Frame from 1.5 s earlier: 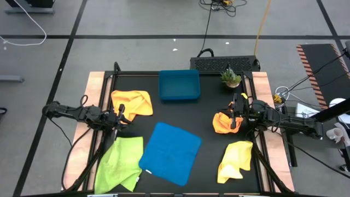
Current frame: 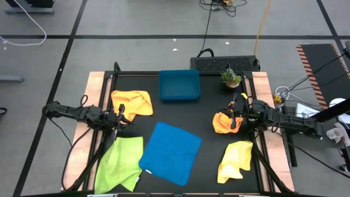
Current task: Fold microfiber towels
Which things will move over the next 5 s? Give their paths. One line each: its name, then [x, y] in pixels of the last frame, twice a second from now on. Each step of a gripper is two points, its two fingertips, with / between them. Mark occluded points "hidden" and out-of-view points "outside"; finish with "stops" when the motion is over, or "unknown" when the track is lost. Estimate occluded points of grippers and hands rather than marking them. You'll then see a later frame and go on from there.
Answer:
left gripper: [131, 123]/[131, 124] [131, 123]/[131, 124] [131, 123]/[131, 124] [132, 120]/[132, 122] [133, 118]/[133, 120] [126, 109]/[126, 111] [130, 108]/[131, 110] [150, 118]/[150, 120] [161, 125]/[161, 127] [162, 127]/[162, 130] [162, 134]/[161, 140]

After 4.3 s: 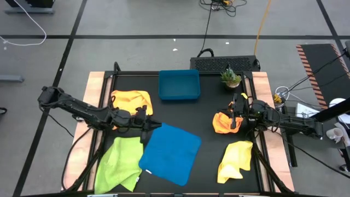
left gripper: [162, 124]/[162, 126] [162, 132]/[161, 136] [162, 139]/[161, 145] [159, 145]/[159, 153] [156, 151]/[155, 159] [152, 156]/[152, 164] [151, 159]/[150, 168] [150, 163]/[150, 171] [150, 163]/[150, 170] [151, 163]/[151, 169] [152, 164]/[152, 167]

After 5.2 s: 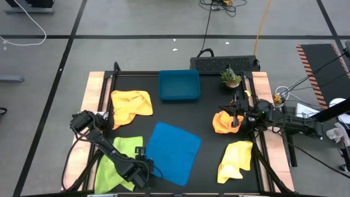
blue microfiber towel: [171, 153] [171, 153] [171, 153] [171, 153] [171, 153] [171, 153] [173, 153] [176, 152] [179, 149] stops
left gripper: [152, 164]/[152, 166] [152, 164]/[152, 166] [152, 164]/[152, 166] [152, 164]/[152, 166] [152, 164]/[152, 166] [156, 162]/[156, 164] [163, 160]/[163, 162] [170, 156]/[170, 158] [173, 144]/[173, 146] stops
right gripper: [218, 106]/[218, 108] [217, 117]/[218, 119] [216, 129]/[217, 132] [209, 146]/[211, 150] [200, 163]/[202, 169] [196, 167]/[199, 174] [195, 167]/[198, 174] [193, 167]/[196, 175] [189, 170]/[192, 176] [192, 167]/[193, 174] [192, 165]/[193, 171]

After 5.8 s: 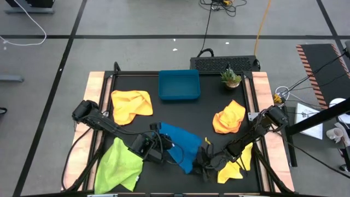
left gripper: [172, 143]/[172, 144] [169, 149]/[169, 150] [163, 158]/[163, 159] [163, 160]/[163, 161] [165, 157]/[165, 159] [171, 149]/[171, 151] [168, 144]/[168, 146] [167, 141]/[167, 143] [166, 140]/[166, 141] [165, 137]/[166, 142] [166, 137]/[166, 146]
right gripper: [192, 163]/[193, 165] [193, 165]/[194, 167] [199, 170]/[199, 172] [202, 168]/[202, 170] [203, 162]/[203, 164] [202, 153]/[202, 154] [201, 148]/[201, 149] [201, 144]/[201, 146] [200, 141]/[200, 143] [199, 138]/[199, 144] [194, 142]/[194, 148]

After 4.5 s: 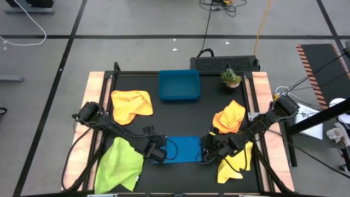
blue microfiber towel: [176, 149] [176, 149] [176, 149] [176, 149] [176, 149] [176, 149] [176, 149] [176, 149] [176, 149] [176, 145] [176, 139]
left gripper: [165, 137]/[166, 142] [166, 137]/[166, 146] [160, 133]/[160, 142] [163, 134]/[164, 139] [166, 130]/[167, 134] [168, 132]/[169, 136] [170, 134]/[170, 138] stops
right gripper: [199, 138]/[199, 144] [194, 142]/[194, 148] [187, 142]/[188, 148] [193, 140]/[193, 146] [196, 130]/[197, 135] [195, 134]/[195, 140] [194, 138]/[194, 144] [196, 140]/[196, 145] [196, 141]/[196, 146] [193, 134]/[193, 139] [191, 124]/[191, 129]

